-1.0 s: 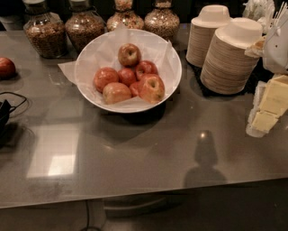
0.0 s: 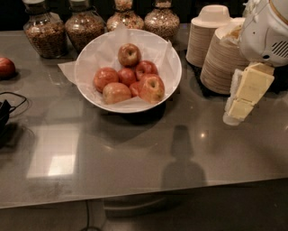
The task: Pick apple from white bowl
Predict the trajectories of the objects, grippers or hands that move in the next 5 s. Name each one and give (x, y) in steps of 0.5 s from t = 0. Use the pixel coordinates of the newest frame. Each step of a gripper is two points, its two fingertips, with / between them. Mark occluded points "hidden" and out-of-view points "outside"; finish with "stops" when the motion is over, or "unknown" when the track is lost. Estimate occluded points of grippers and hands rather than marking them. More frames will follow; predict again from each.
robot gripper: (230, 121)/(221, 43) (223, 118)/(218, 41) (198, 105)/(198, 44) (176, 94)/(179, 49) (168, 93)/(172, 51) (161, 92)/(166, 52) (155, 94)/(160, 54) (152, 96)/(158, 58) (151, 95)/(158, 59) (149, 98)/(155, 64) (147, 100)/(152, 69)

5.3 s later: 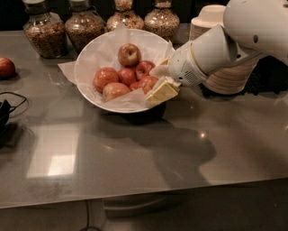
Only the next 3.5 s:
large red-yellow apple: (150, 89) (148, 89) (148, 90) (148, 88) (150, 85) (147, 69) (146, 68) (147, 82)
robot gripper: (146, 102)/(151, 73) (144, 103)/(147, 76) (142, 103)/(145, 77) (142, 101)/(145, 76) (142, 98)/(146, 73) (140, 81)/(144, 53) (141, 81)/(143, 50) (144, 96)/(142, 63)

